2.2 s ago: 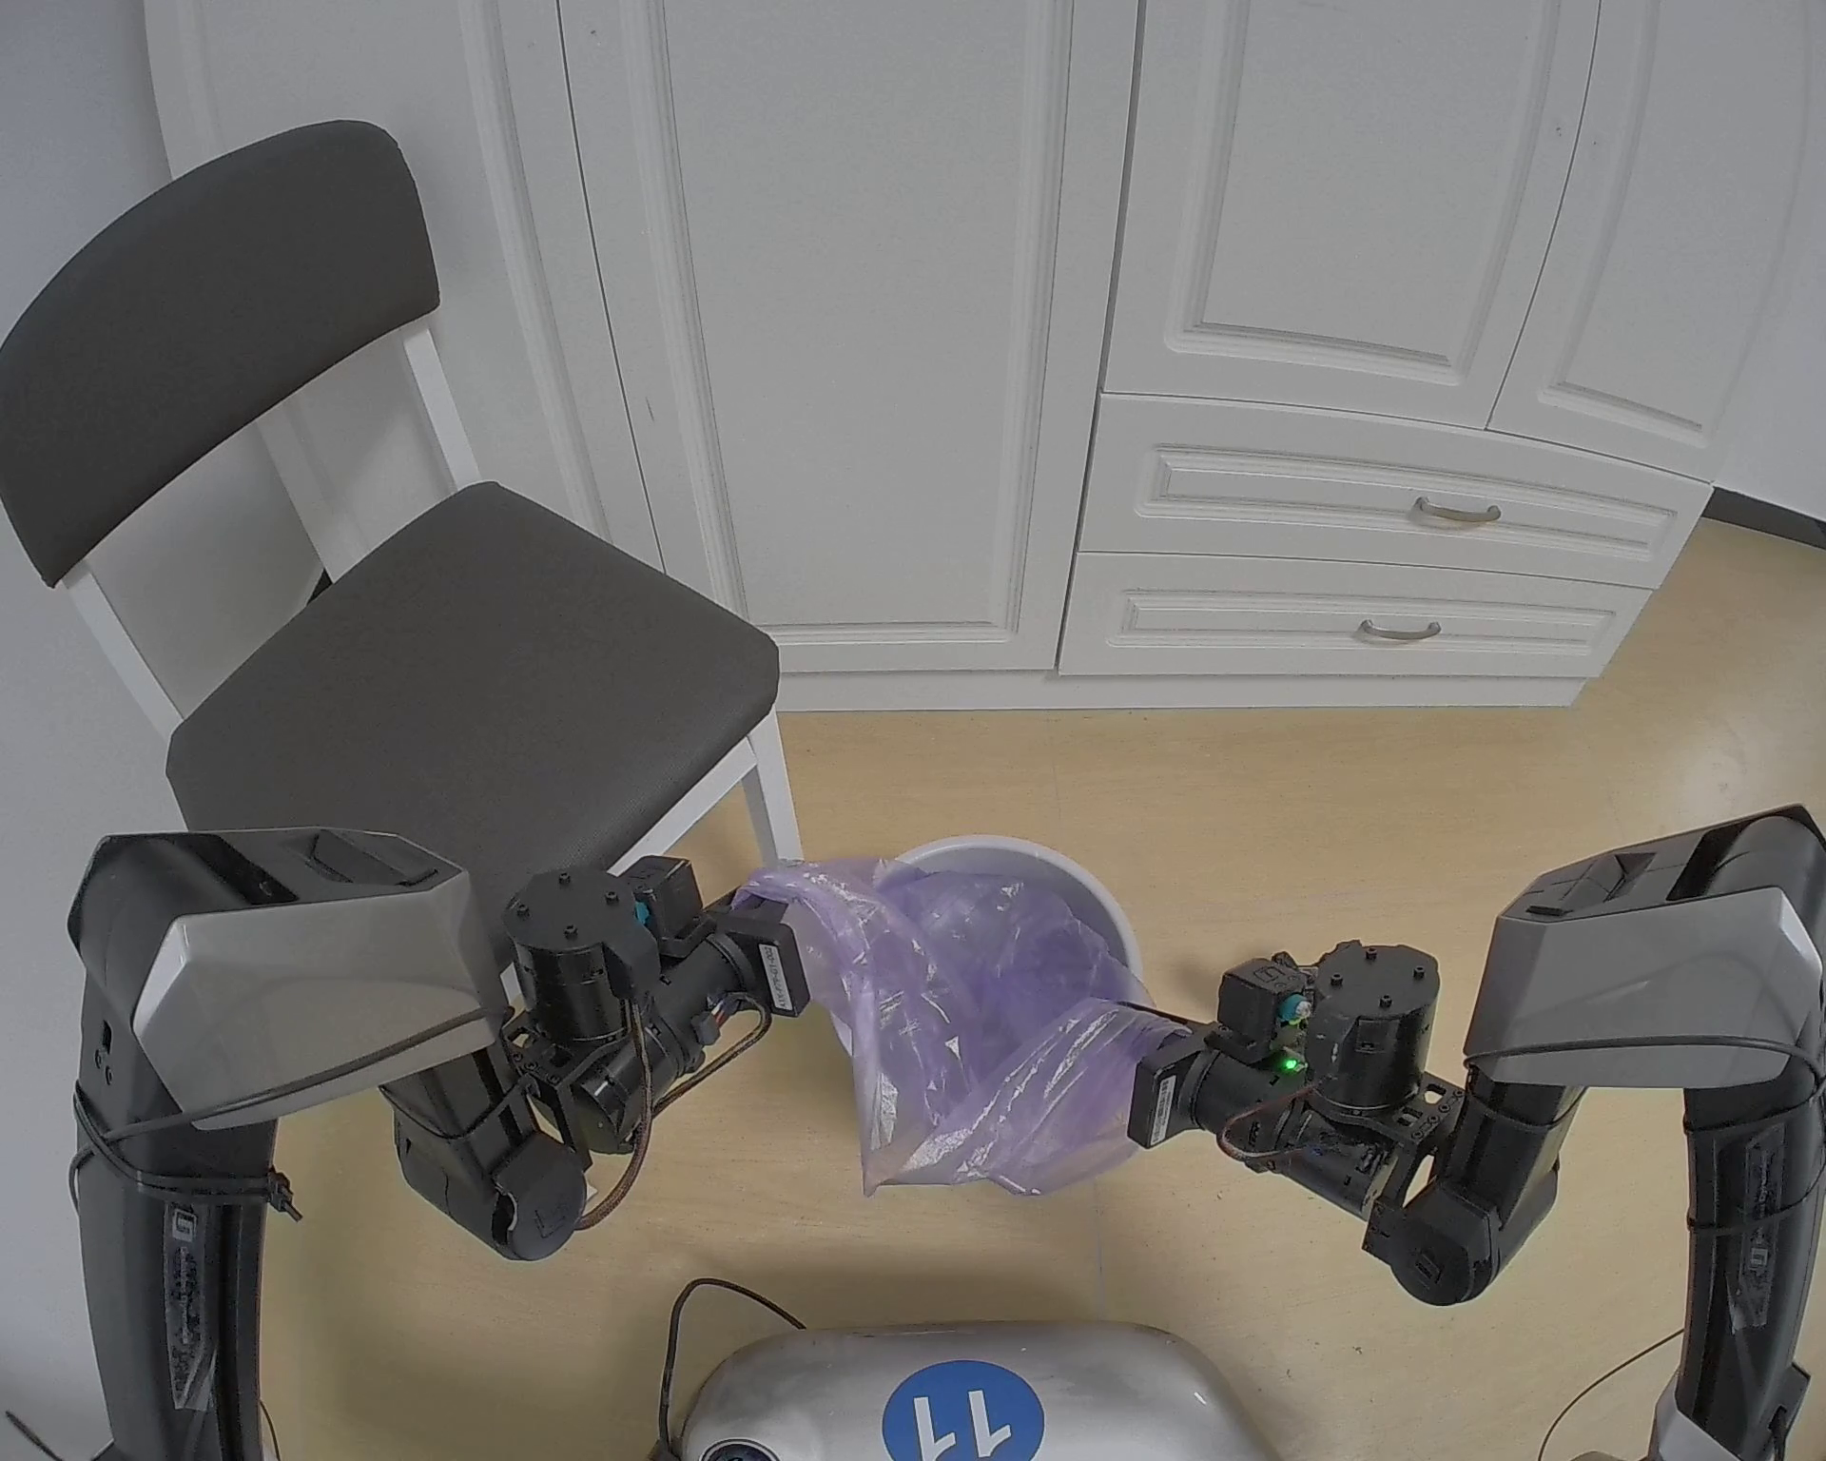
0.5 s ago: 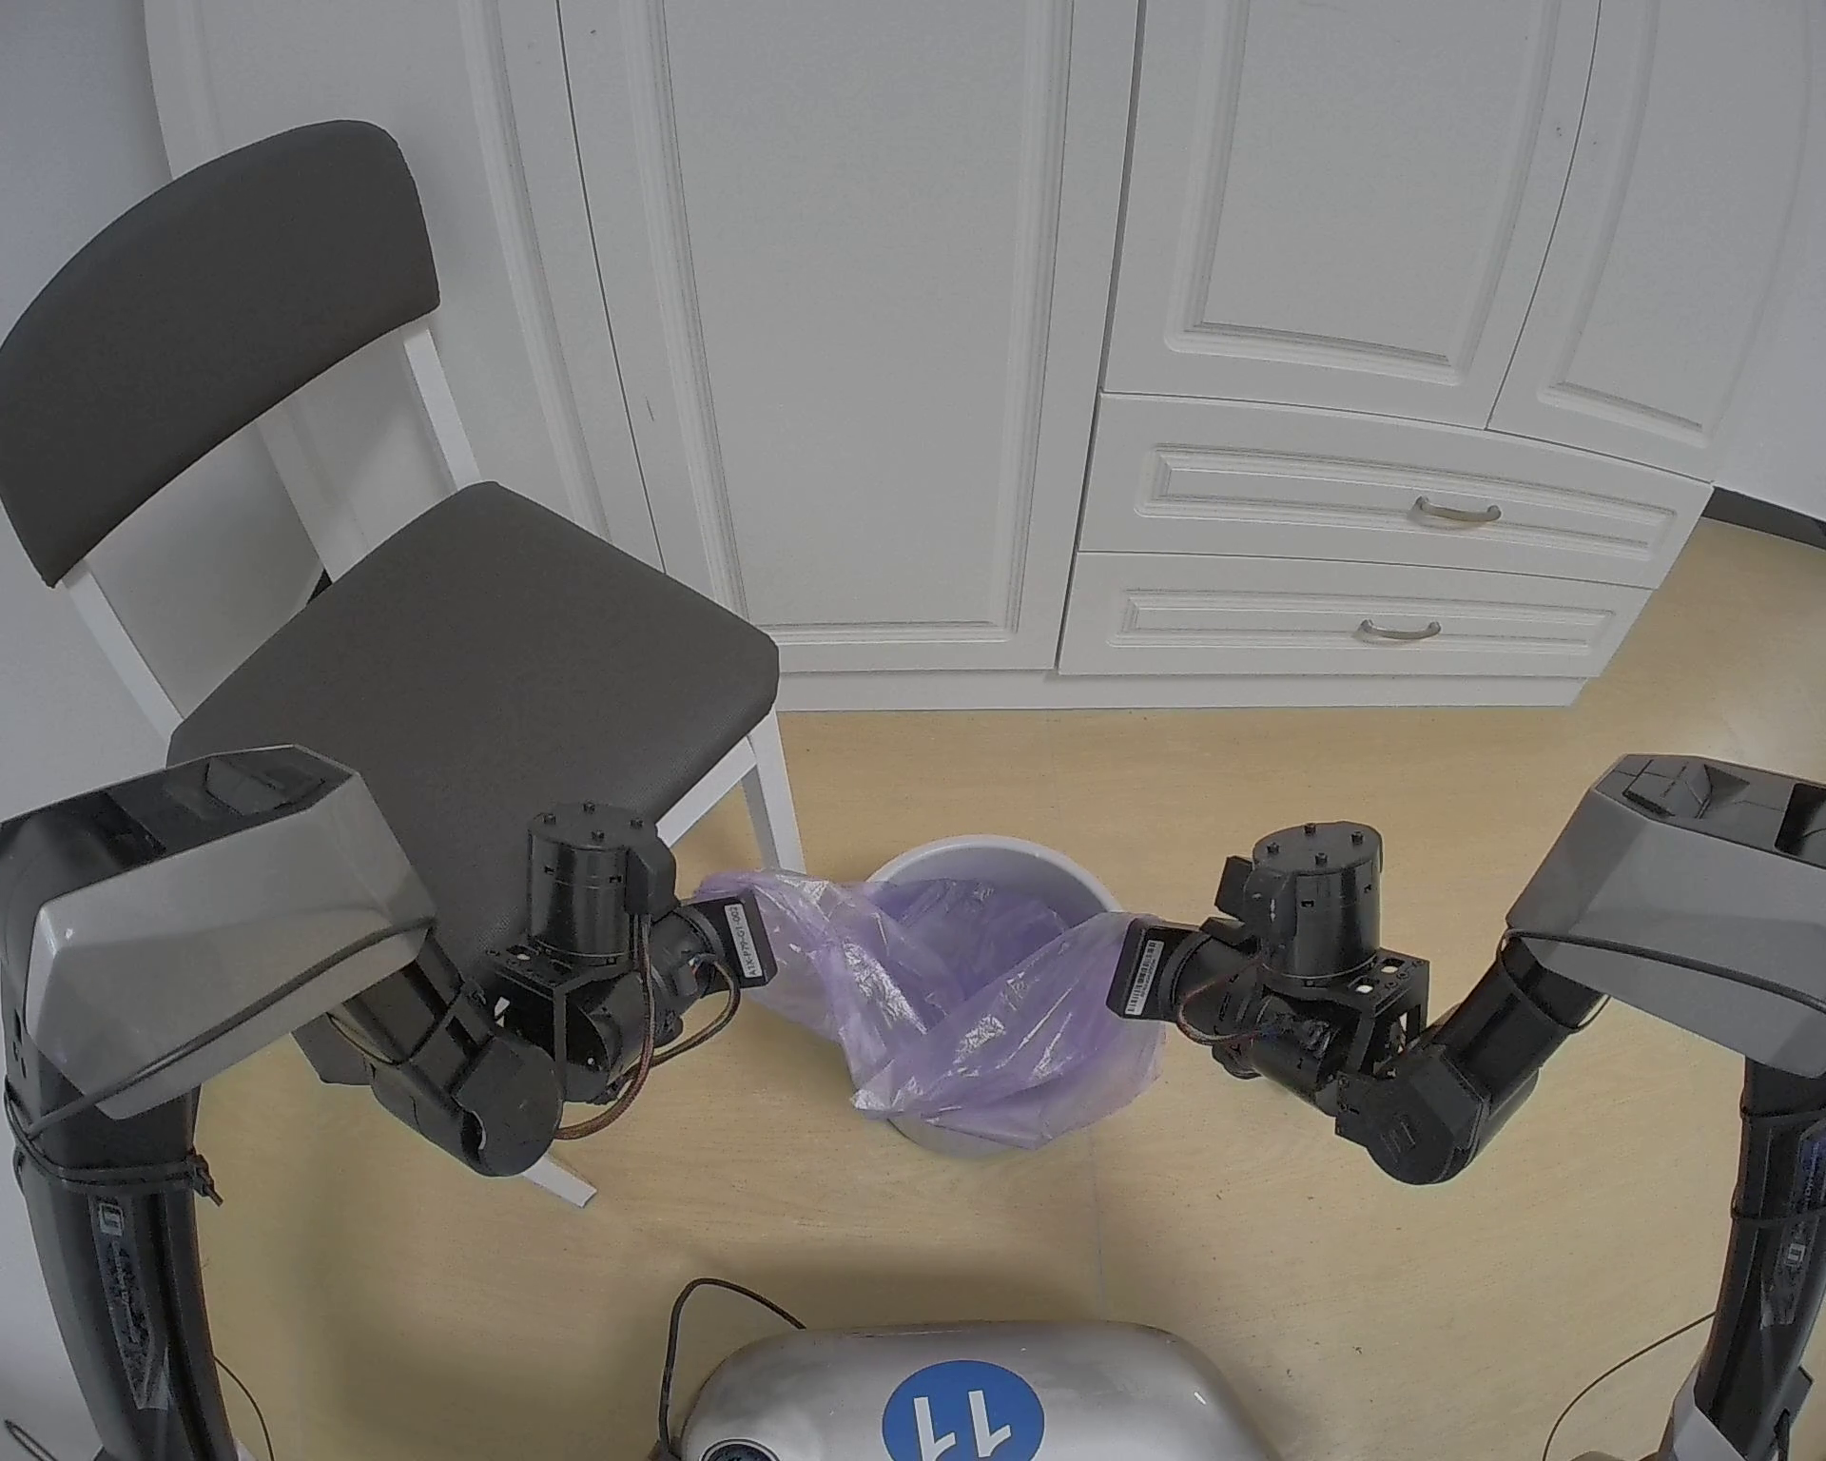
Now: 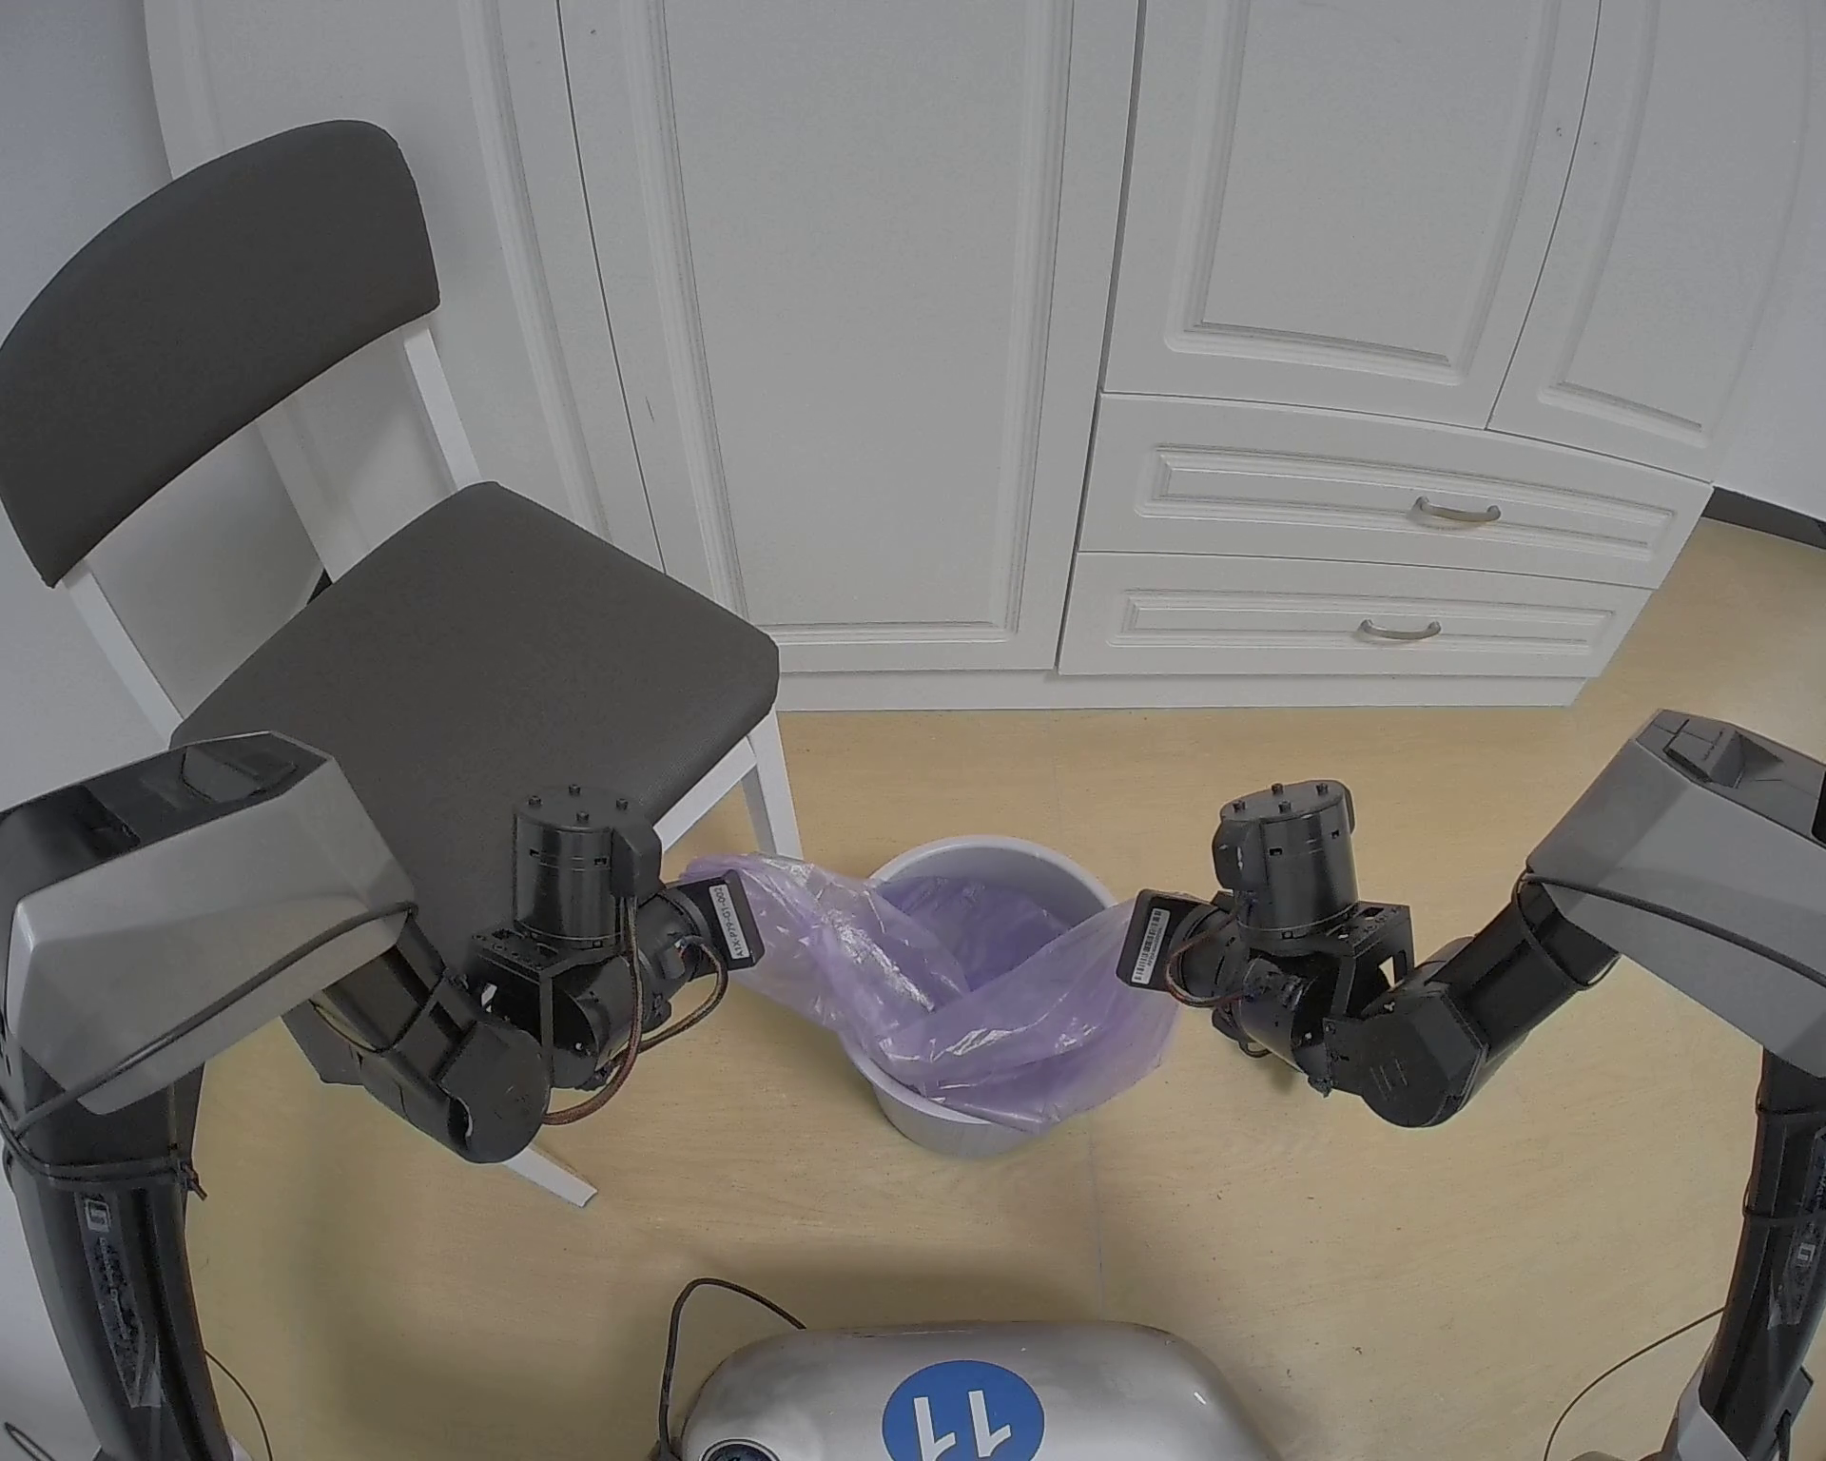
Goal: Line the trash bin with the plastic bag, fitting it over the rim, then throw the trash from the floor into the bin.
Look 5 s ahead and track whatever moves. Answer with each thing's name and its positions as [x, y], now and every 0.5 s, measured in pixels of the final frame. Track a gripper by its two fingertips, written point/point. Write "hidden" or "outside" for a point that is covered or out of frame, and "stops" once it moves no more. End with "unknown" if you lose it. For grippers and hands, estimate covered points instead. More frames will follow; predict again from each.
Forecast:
purple plastic bag: [953, 996] [946, 985] [939, 987] [944, 1002] [961, 998] [973, 973] [986, 993] [999, 1013] [1001, 1028] [985, 1036] [973, 1040]
robot's left gripper: [716, 894]/[723, 892] [684, 891]/[691, 889] [689, 912]/[696, 911] [788, 982]/[795, 981] [816, 976]/[823, 975] [819, 956]/[826, 956] [748, 993]/[755, 993] [712, 1046]/[718, 1048] [712, 1087]/[718, 1089] [731, 1080]/[737, 1082] [727, 1005]/[734, 1006]
robot's right gripper: [1156, 918]/[1162, 919] [1171, 904]/[1177, 905] [1131, 852]/[1137, 855] [1040, 885]/[1046, 888] [1006, 895]/[1011, 898] [1089, 808]/[1094, 811] [1206, 878]/[1212, 877] [1311, 985]/[1316, 981] [1330, 1008]/[1336, 1004] [1263, 1025]/[1269, 1022] [1232, 1006]/[1238, 1004]

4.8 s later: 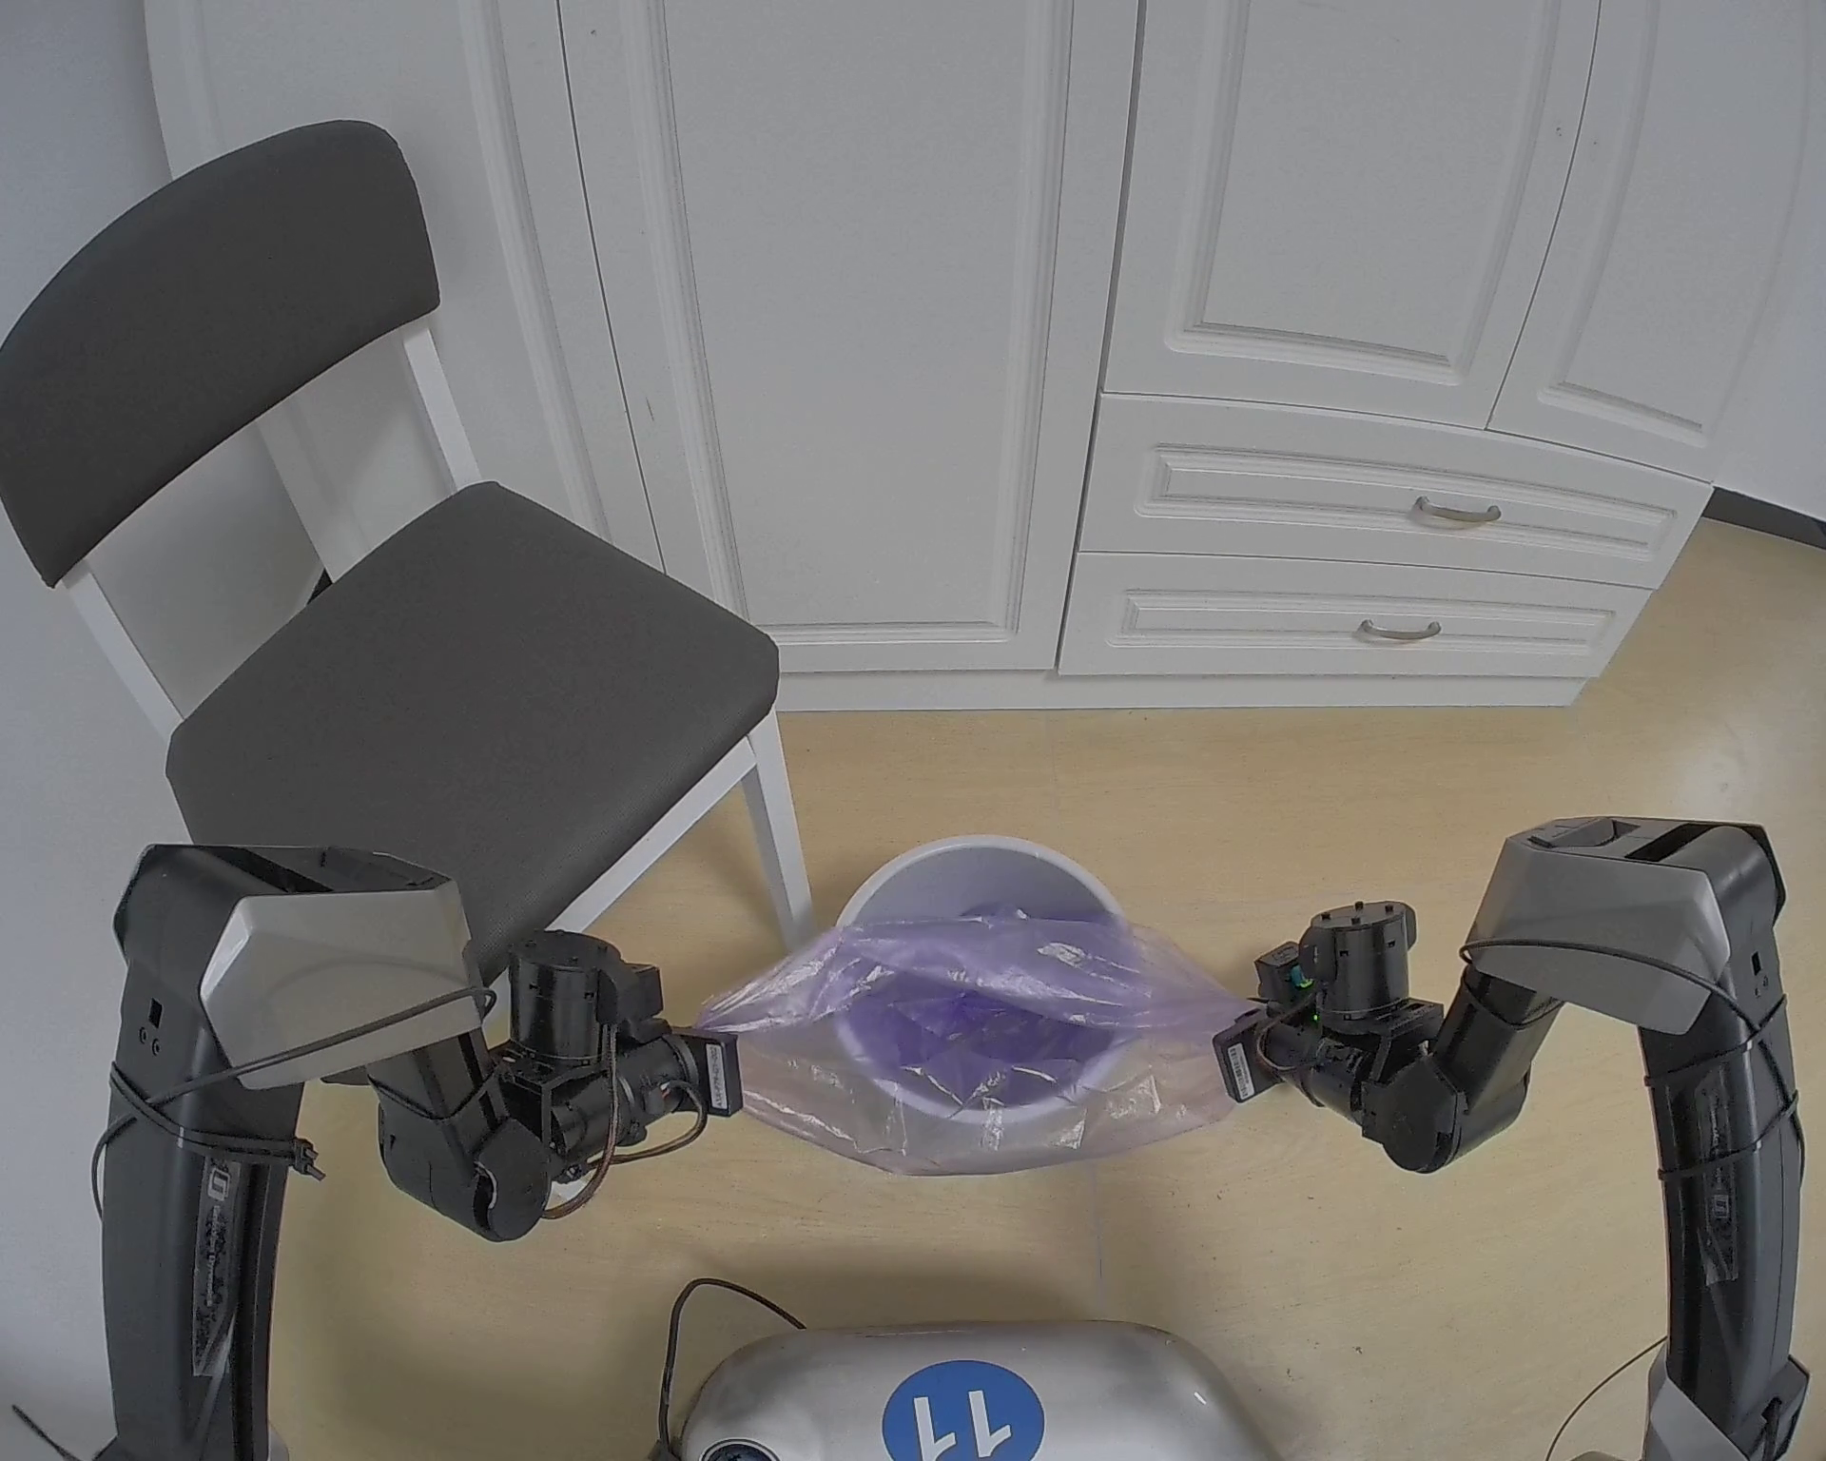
robot's left gripper: [727, 1036]/[733, 1037] [727, 1006]/[733, 1006] [725, 1006]/[732, 1007] [723, 1006]/[729, 1006] [702, 1010]/[708, 1010] [677, 1011]/[683, 1011] [712, 1035]/[719, 1036] [751, 1060]/[758, 1061] [691, 1058]/[798, 1072] [682, 1047]/[802, 1075] [698, 1037]/[822, 1069]
robot's right gripper: [1241, 1011]/[1246, 1009] [1225, 1016]/[1238, 1009] [1170, 1052]/[1266, 994] [1226, 1057]/[1289, 996] [1232, 1036]/[1271, 1006] [1245, 1036]/[1279, 1013] [1209, 969]/[1274, 928] [1087, 996]/[1197, 926] [1049, 1065]/[1157, 981] [1046, 1037]/[1144, 971] [1073, 887]/[1080, 885]

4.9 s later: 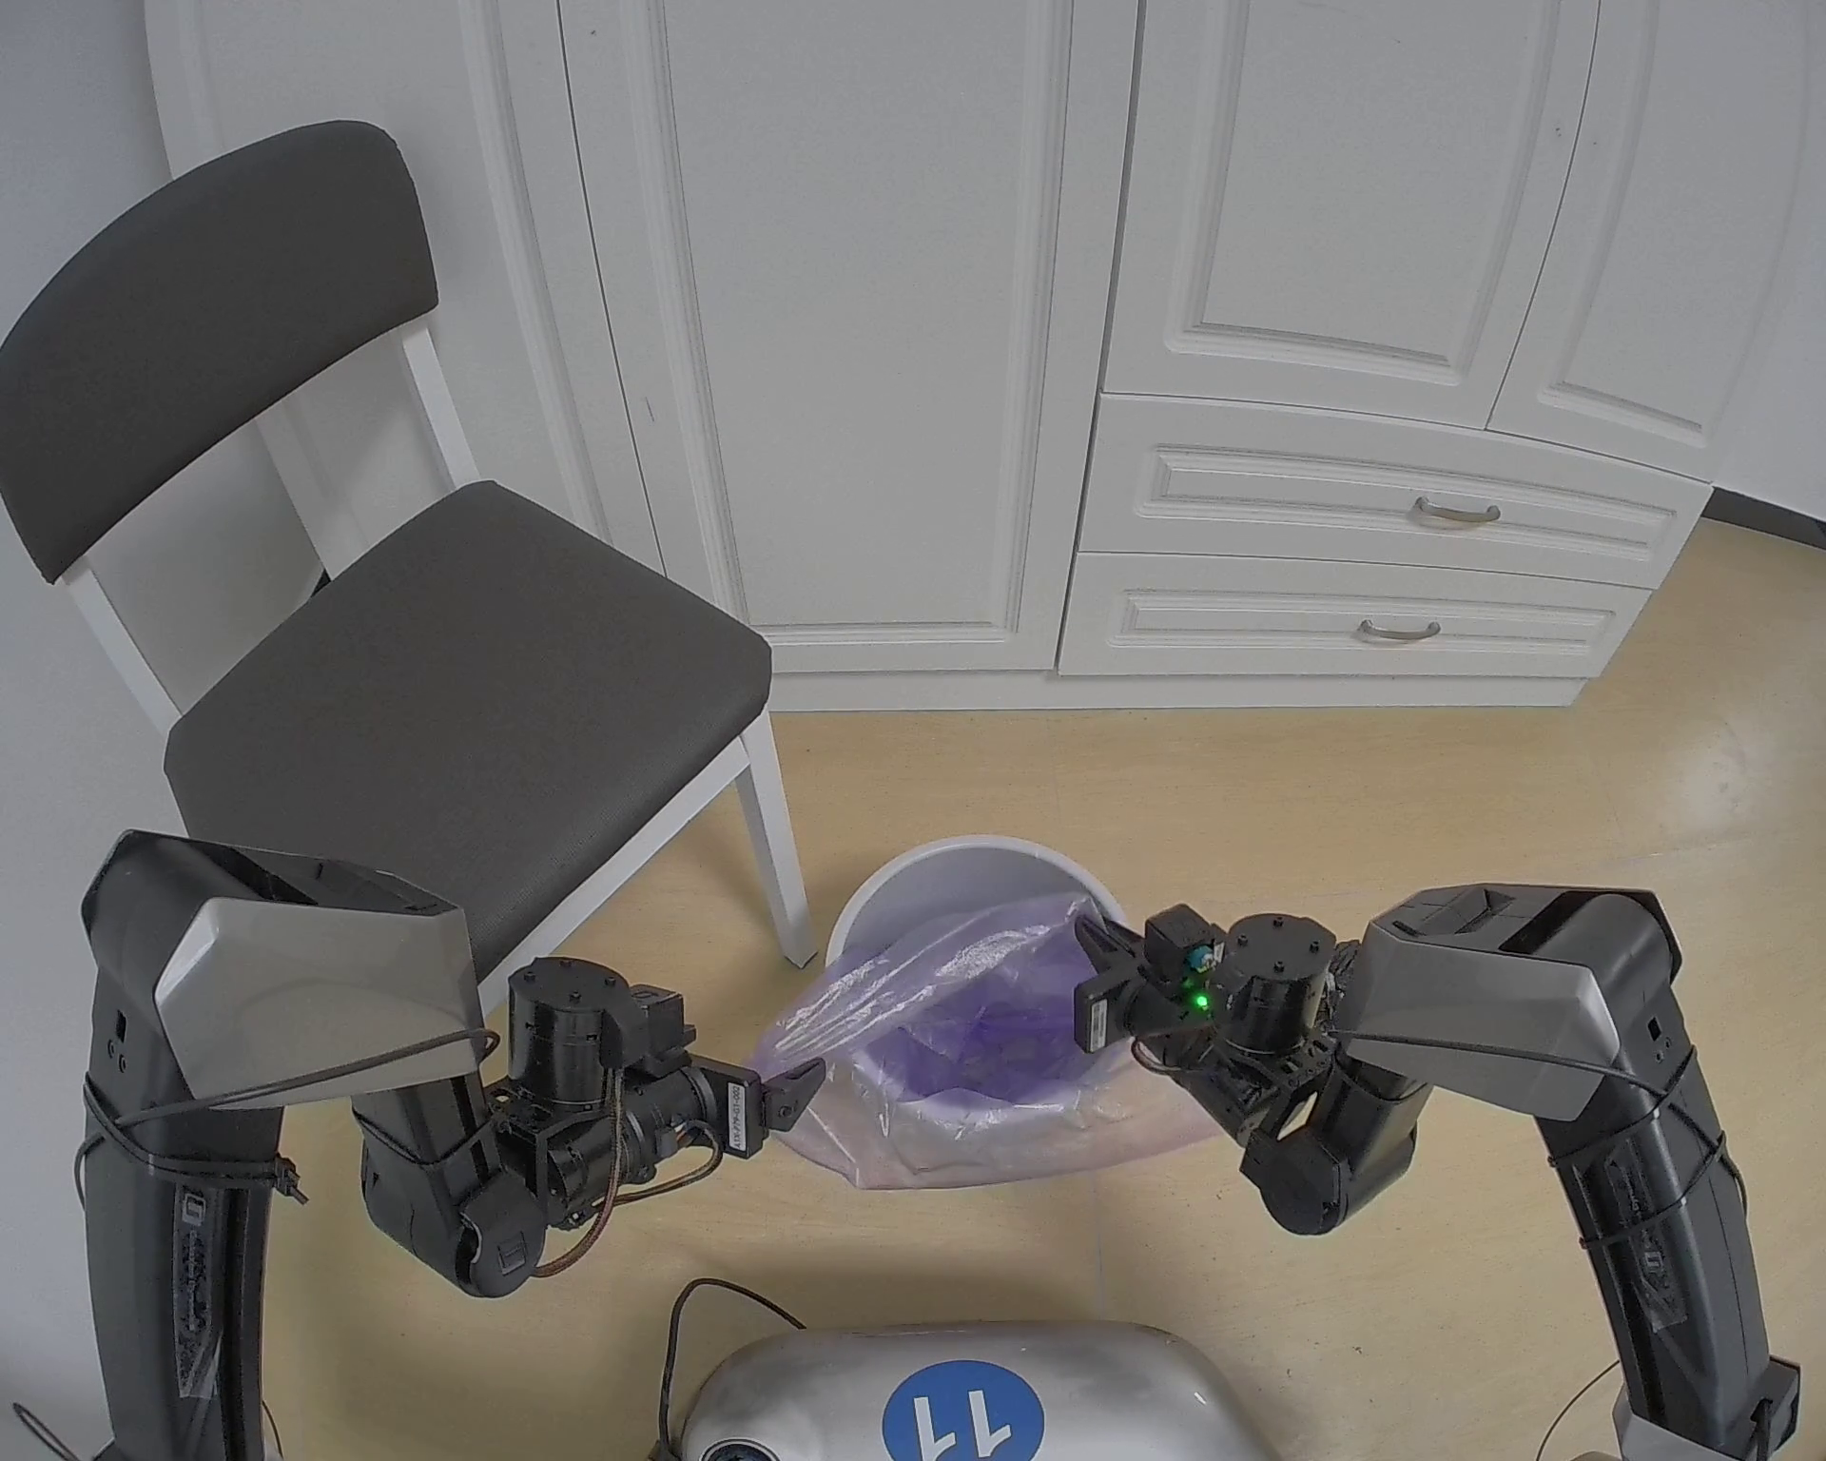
purple plastic bag: [984, 1050] [993, 970] [999, 962] [1001, 953] [1013, 959] [1007, 947] [988, 931] [985, 940] [986, 957] [987, 973] [1034, 969]
white trash bin: [981, 993] [981, 993] [981, 993] [981, 993] [981, 993] [981, 993] [981, 993] [981, 993] [981, 993] [981, 993] [1028, 989]
robot's left gripper: [694, 1040]/[817, 1072] [708, 1023]/[834, 1057] [722, 1008]/[850, 1045] [759, 1015]/[890, 1061] [820, 979]/[951, 1015] [745, 907]/[878, 922] [681, 872]/[808, 867] [682, 868]/[801, 851] [674, 896]/[789, 878] [691, 948]/[807, 939] [742, 941]/[857, 940]
robot's right gripper: [1081, 919]/[1087, 917] [1028, 773]/[1035, 772] [980, 757]/[1030, 756] [924, 760]/[1046, 755] [927, 780]/[1052, 772] [975, 830]/[1100, 817] [1087, 823]/[1204, 818] [1118, 829]/[1223, 841] [1124, 838]/[1223, 861] [1140, 860]/[1239, 882] [1168, 874]/[1267, 894]

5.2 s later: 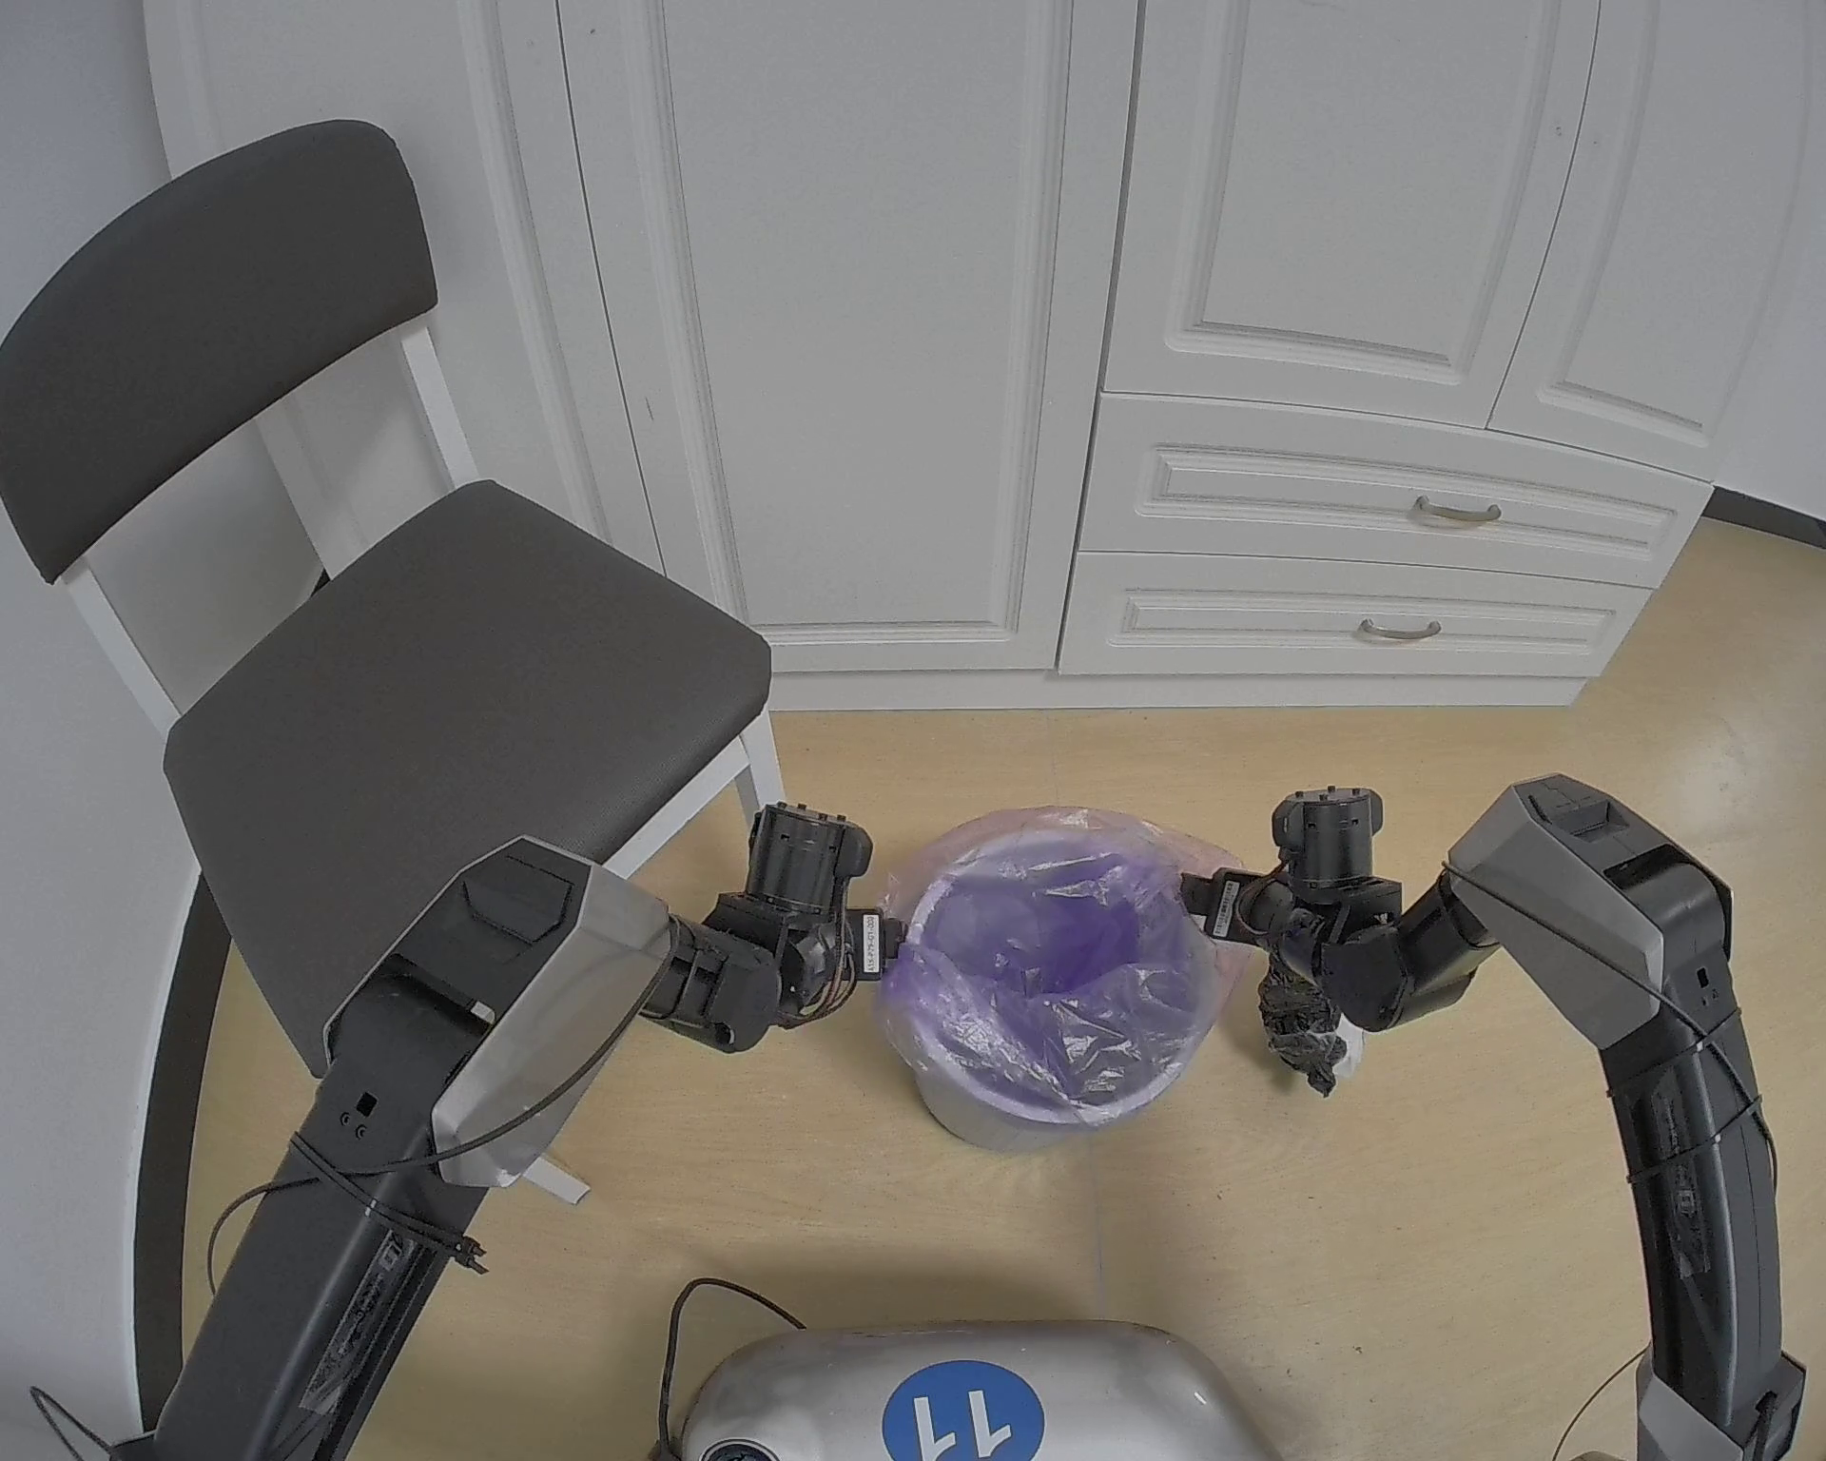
purple plastic bag: [1053, 967] [1036, 979] [1031, 976] [1027, 976] [1029, 978] [1040, 987] [1046, 990] [1047, 992] [1046, 995] [1040, 1004] [1031, 1012]
robot's left gripper: [770, 930]/[886, 931] [736, 936]/[852, 937] [708, 923]/[827, 924] [724, 903]/[855, 916] [763, 895]/[898, 912] [776, 913]/[914, 933] [833, 924]/[971, 953] [861, 926]/[986, 959] [889, 984]/[896, 986] [852, 1064]/[859, 1066] [828, 1041]/[834, 1043]
robot's right gripper: [1185, 884]/[1286, 899] [1223, 919]/[1329, 914] [1198, 891]/[1308, 890] [1099, 893]/[1110, 893] [1065, 951]/[1071, 951] [1114, 1084]/[1120, 1082] [1083, 1185]/[1089, 1182] [1141, 1091]/[1147, 1089] [1182, 1034]/[1188, 1031] [1187, 1015]/[1193, 1013] [1230, 983]/[1235, 981]

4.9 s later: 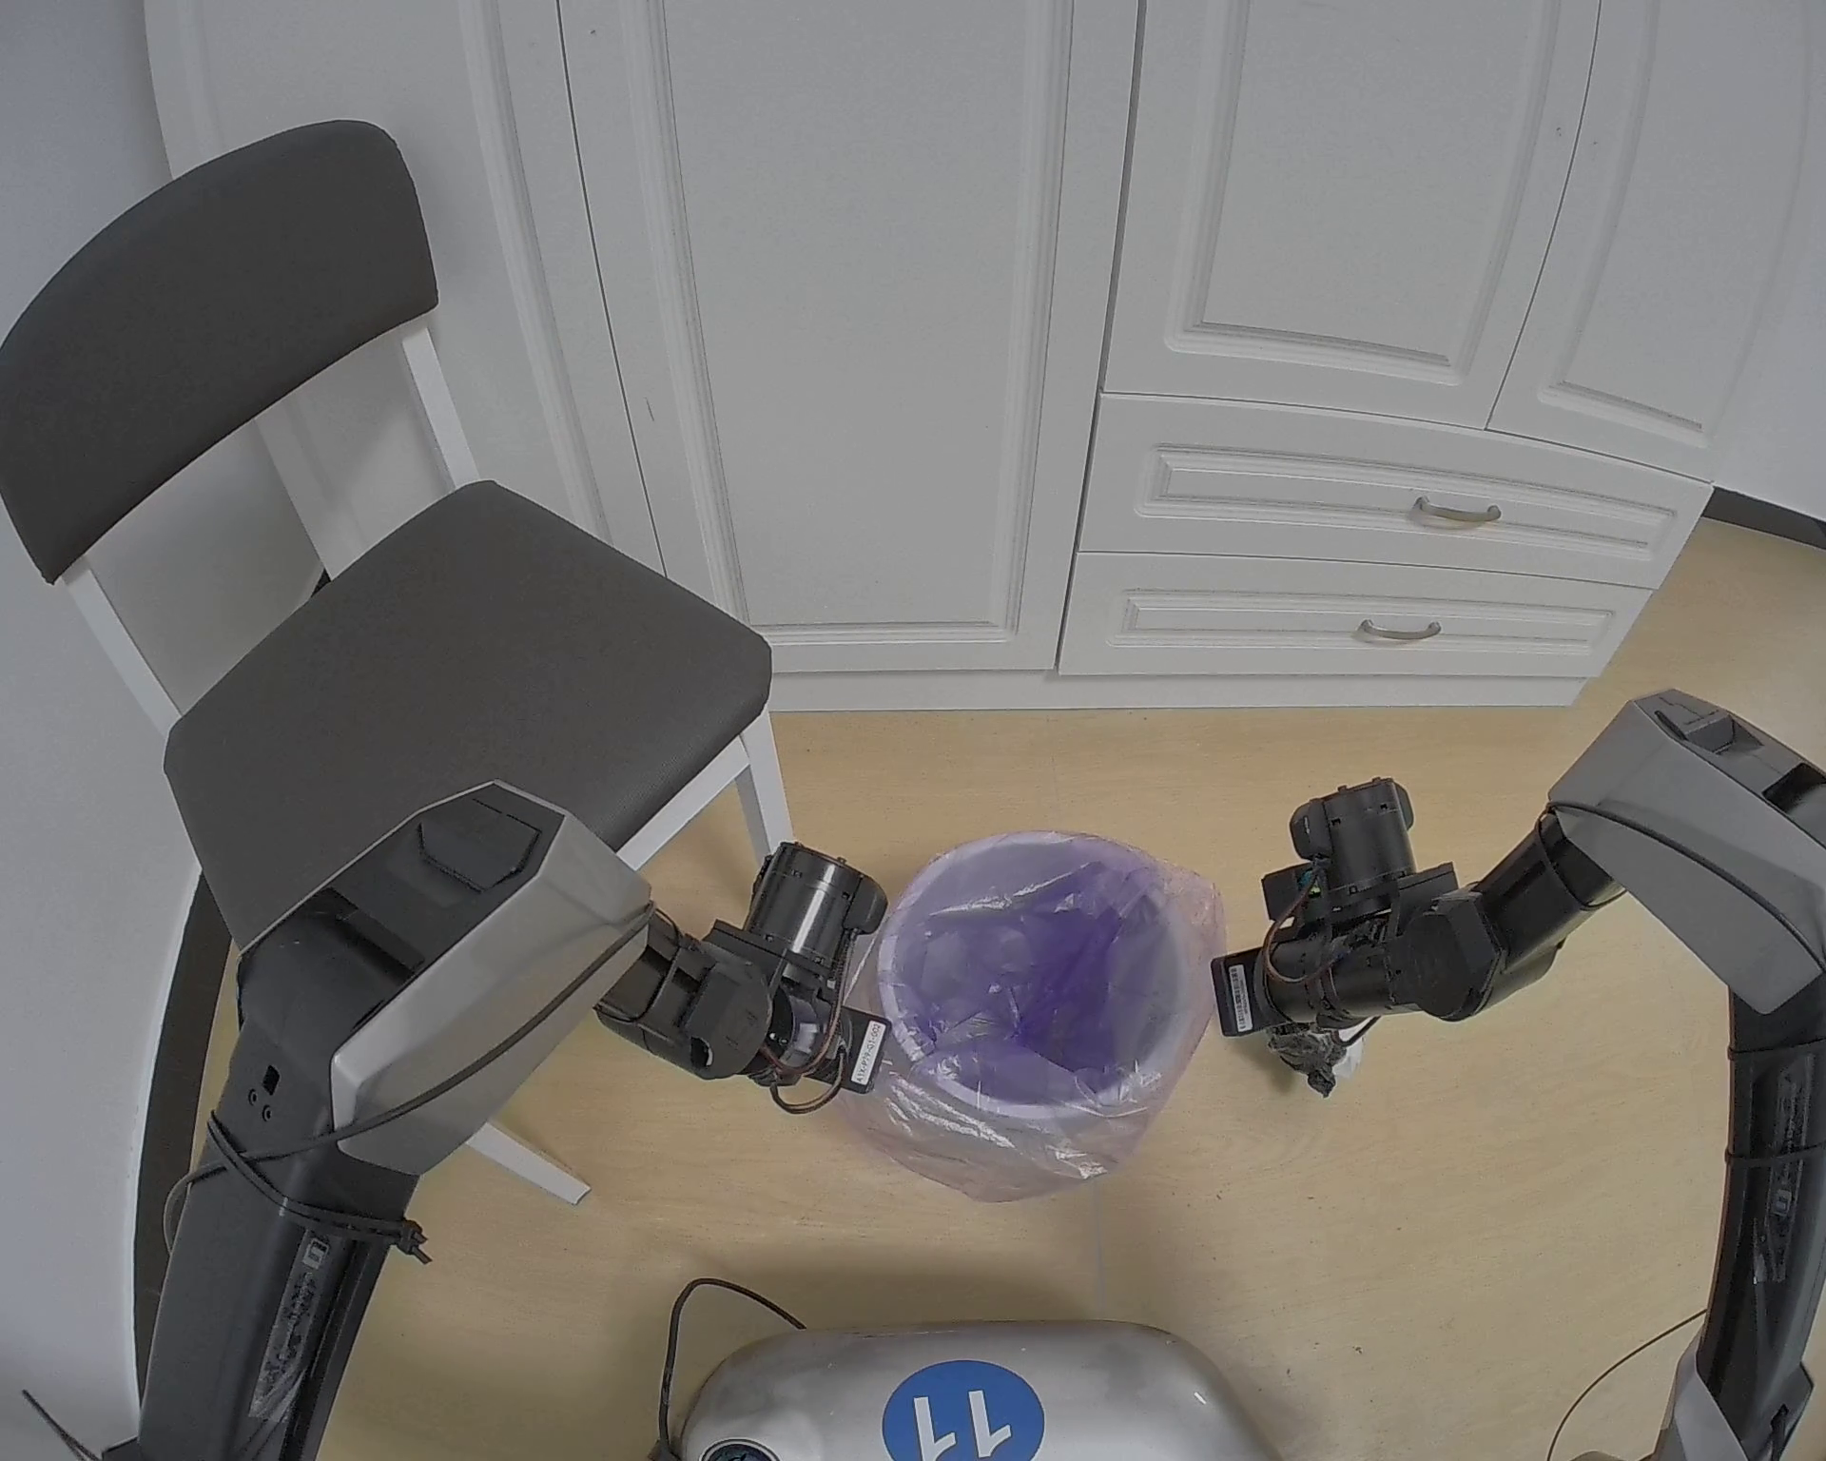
purple plastic bag: [1033, 1013] [1026, 1006] [1018, 1003] [1019, 1007] [1027, 1009] [1027, 1008] [1021, 979] stops
robot's left gripper: [826, 1043]/[833, 1045] [822, 1021]/[829, 1022] [813, 1001]/[819, 1002] [812, 1001]/[818, 1003] [822, 982]/[828, 983] [825, 1015]/[831, 1016] [789, 1007]/[795, 1009] [778, 1013]/[785, 1015] [793, 1011]/[801, 1013] [803, 904]/[818, 910] [540, 876]/[717, 936]
robot's right gripper: [1223, 990]/[1229, 988] [1222, 966]/[1227, 966] [1191, 975]/[1196, 975] [1193, 1005]/[1198, 1005] [1211, 1012]/[1216, 1012] [1208, 1007]/[1213, 1007] [1235, 978]/[1239, 979] [1278, 973]/[1283, 974] [1301, 958]/[1352, 961] [1345, 912]/[1447, 903] [1332, 924]/[1429, 919]

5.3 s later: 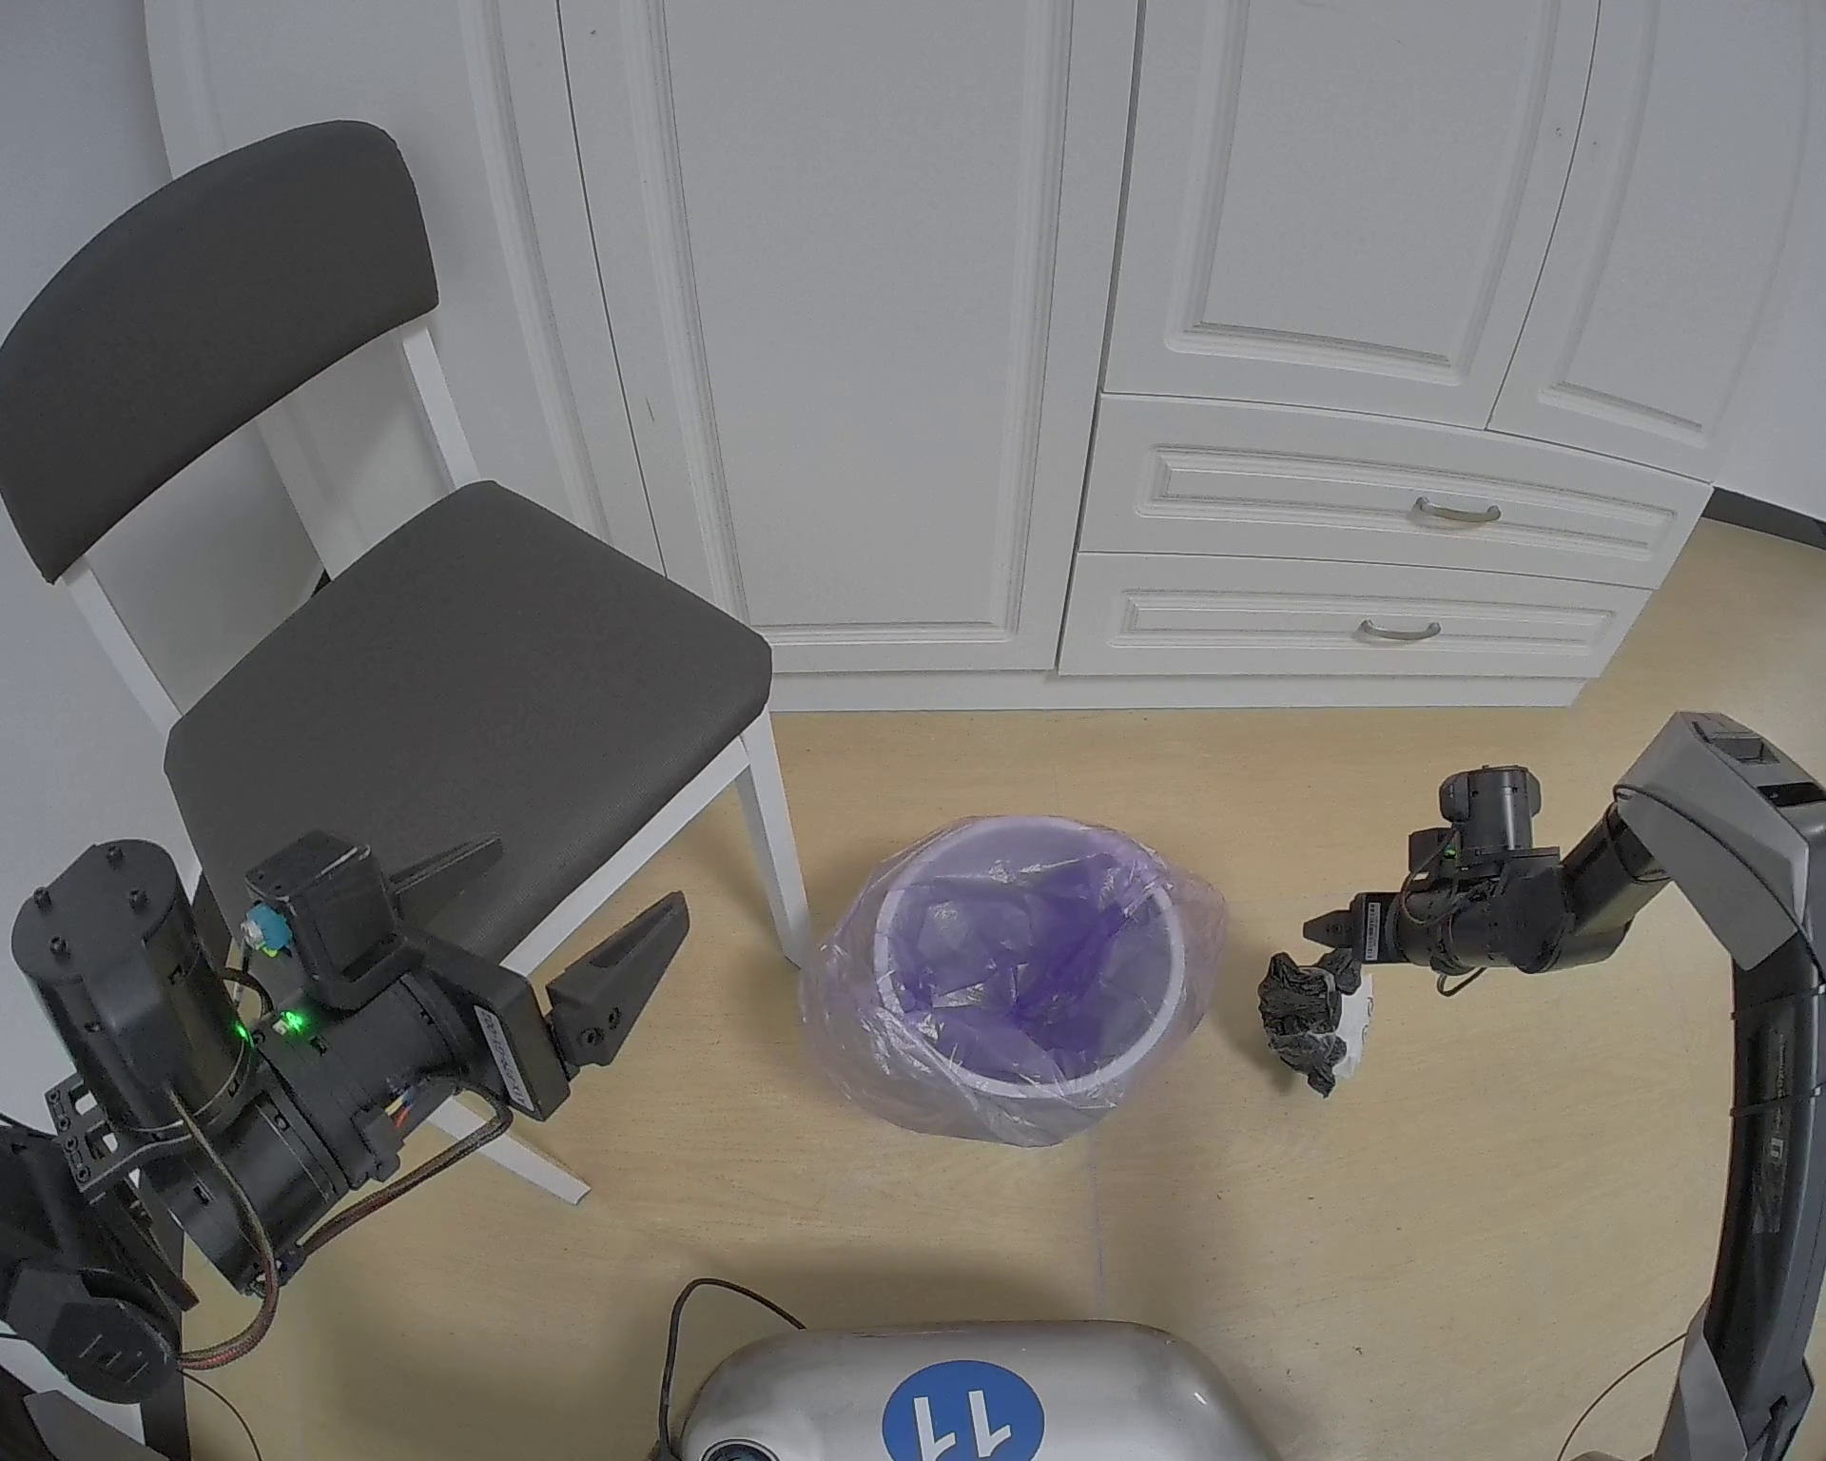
crumpled black and white trash: [1313, 1019] [1313, 1019] [1270, 1059] [1273, 1065] [1278, 1068] [1289, 1069] [1297, 1032] [1299, 938] [1302, 844] [1238, 796] [1138, 807]
robot's left gripper: [500, 856]/[677, 914] [492, 855]/[667, 911] [478, 846]/[649, 896] [477, 848]/[648, 896] [468, 817]/[637, 855] [478, 805]/[644, 837] [497, 833]/[664, 870] [497, 827]/[664, 863] [479, 806]/[647, 839] stops
robot's right gripper: [1312, 934]/[1403, 932] [1282, 953]/[1369, 961] [1275, 983]/[1361, 990] [1252, 1031]/[1340, 1034] [1254, 1071]/[1344, 1068] [1297, 1074]/[1302, 1073] [1304, 1019]/[1309, 1019] [1366, 942]/[1370, 943] [1402, 787]/[1407, 789] [1247, 795]/[1253, 797] [1105, 797]/[1111, 801]

